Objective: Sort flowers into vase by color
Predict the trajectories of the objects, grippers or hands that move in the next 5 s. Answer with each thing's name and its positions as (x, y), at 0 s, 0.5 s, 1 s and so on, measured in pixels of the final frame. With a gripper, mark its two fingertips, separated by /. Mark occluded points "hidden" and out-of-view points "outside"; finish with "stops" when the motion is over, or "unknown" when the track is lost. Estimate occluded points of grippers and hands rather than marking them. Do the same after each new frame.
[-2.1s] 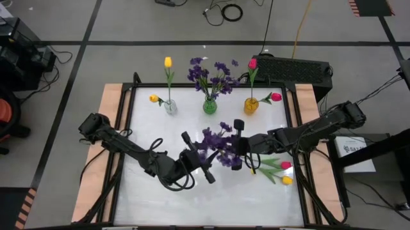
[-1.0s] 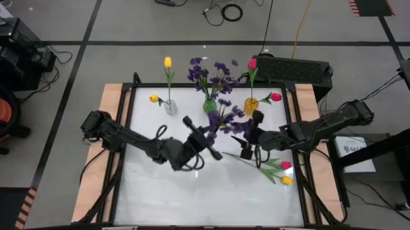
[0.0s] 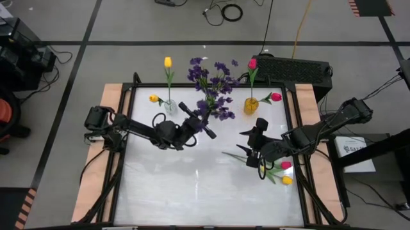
purple flower sprig: (214, 109) (215, 104) (216, 100) (214, 97) (211, 96) (209, 97) (208, 99) stops
robot's left gripper: (214, 104)/(214, 104) (216, 102)/(216, 102) (215, 98)/(216, 98) (212, 94)/(214, 96) (210, 93)/(213, 96) (208, 92)/(213, 96) (205, 95)/(215, 103) (197, 105)/(212, 115) (193, 124)/(208, 134) (195, 155)/(203, 167) (210, 171)/(212, 184)
robot's right gripper: (237, 144)/(240, 134) (237, 144)/(240, 134) (237, 145)/(240, 134) (237, 145)/(240, 134) (237, 145)/(240, 134) (237, 145)/(240, 134) (237, 145)/(240, 134) (237, 145)/(240, 134) (237, 145)/(239, 134) (244, 151)/(246, 141) (263, 168)/(265, 160)

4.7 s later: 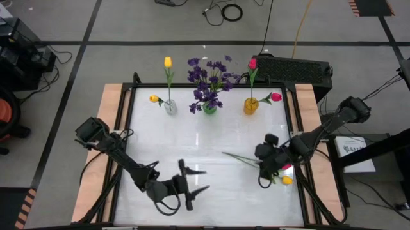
pink tulip: (265, 162) (265, 162) (265, 162) (265, 163) (261, 164) (259, 162) (256, 160) (255, 157) (248, 154) (235, 154) (242, 151)
robot's left gripper: (207, 172)/(210, 186) (210, 171)/(212, 183) (210, 167)/(213, 179) (213, 163)/(215, 175) (223, 159)/(223, 171) (218, 150)/(219, 162) (215, 154)/(216, 165) (216, 156)/(216, 160) (211, 157)/(211, 157) (193, 156)/(193, 156) (194, 152)/(194, 153)
robot's right gripper: (255, 162)/(257, 153) (264, 165)/(267, 157) (267, 165)/(268, 159) (267, 163)/(267, 162) (264, 166)/(264, 165) (259, 161)/(259, 161) (253, 160)/(253, 160) (254, 158)/(254, 158) (253, 157)/(253, 149) (267, 145)/(269, 132) (249, 160)/(247, 147)

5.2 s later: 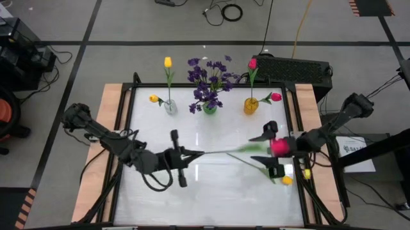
pink tulip: (251, 149) (271, 135) (274, 144) (276, 128) (286, 93) (276, 76) (257, 77) (250, 80) (249, 85) (249, 88) (250, 90)
robot's left gripper: (204, 152)/(204, 152) (226, 146)/(226, 146) (227, 144)/(227, 144) (222, 140)/(224, 148) (205, 136)/(208, 149) (208, 138)/(210, 152) stops
robot's right gripper: (250, 156)/(249, 141) (256, 152)/(254, 135) (253, 146)/(253, 142) (255, 132)/(255, 132) (263, 96)/(263, 96) (274, 68)/(274, 68) (252, 78)/(252, 78) (249, 84)/(249, 84) (248, 87)/(248, 87) (247, 89)/(249, 88) (246, 88)/(252, 82)

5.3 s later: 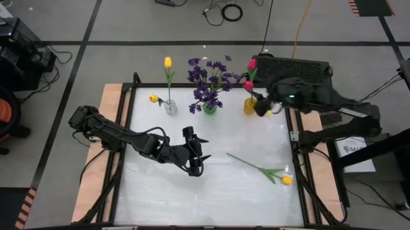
yellow tulip: (266, 172) (266, 172) (266, 172) (266, 172) (266, 172) (266, 172) (259, 172) (252, 172) (248, 173) (251, 173) (247, 169)
robot's left gripper: (209, 141)/(210, 155) (222, 149)/(222, 163) (238, 159)/(237, 170) (238, 156)/(237, 166) (237, 152)/(236, 161) (232, 154)/(232, 160) (230, 160)/(230, 160) (213, 169)/(213, 169) (213, 171)/(213, 174) (232, 170)/(232, 176) (237, 171)/(238, 177)
robot's right gripper: (250, 91)/(257, 82) (267, 116)/(268, 104) (265, 151)/(263, 140) (263, 167)/(261, 159) (259, 172)/(257, 164) (259, 172)/(257, 165) (259, 172)/(257, 165) (259, 172)/(257, 165) (253, 177)/(252, 170) (257, 186)/(256, 180) (259, 180)/(259, 173)

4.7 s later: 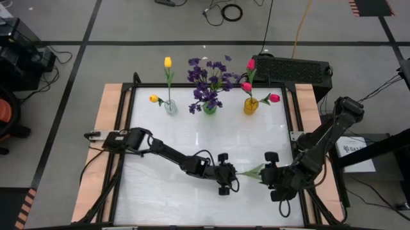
yellow tulip: (252, 173) (244, 167) (236, 160) (231, 156) (237, 160) (244, 165) (249, 169) (248, 169) (239, 165) (225, 159) (220, 159)
robot's left gripper: (236, 172)/(237, 178) (237, 171)/(238, 175) (234, 170)/(234, 170) (211, 156)/(211, 156) (208, 163)/(208, 163) (218, 169)/(218, 169) (228, 170)/(228, 170) (229, 171)/(229, 171) (216, 154)/(219, 167) (218, 148)/(222, 163) (221, 152)/(222, 166)
robot's right gripper: (260, 183)/(259, 176) (259, 180)/(259, 173) (257, 180)/(257, 174) (253, 173)/(253, 166) (234, 177)/(234, 170) (228, 172)/(228, 163) (229, 173)/(228, 165) (230, 171)/(230, 169) (229, 165)/(229, 165) (219, 161)/(219, 161) (217, 160)/(217, 160)

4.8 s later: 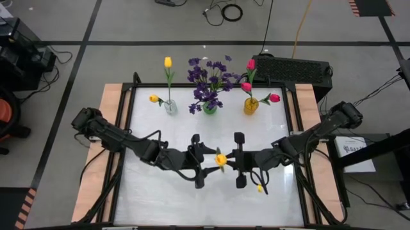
yellow tulip: (220, 160) (220, 158) (220, 158) (186, 132) (153, 105) (137, 86) (148, 77) (158, 68) (159, 72) stops
yellow tulip: (169, 77) (169, 77) (169, 77) (169, 77) (169, 77) (169, 77) (169, 77) (169, 77) (169, 77) (173, 89) (175, 98)
robot's left gripper: (220, 152)/(222, 166) (221, 155)/(222, 165) (221, 158)/(222, 161) (207, 146)/(207, 147) (162, 96)/(162, 97) (149, 86)/(150, 87) (158, 70)/(158, 71) (164, 75)/(164, 75) (163, 78)/(163, 79) stops
robot's right gripper: (217, 160)/(217, 160) (217, 158)/(217, 158) (217, 159)/(217, 159) (219, 163)/(219, 154) (222, 167)/(221, 158) stops

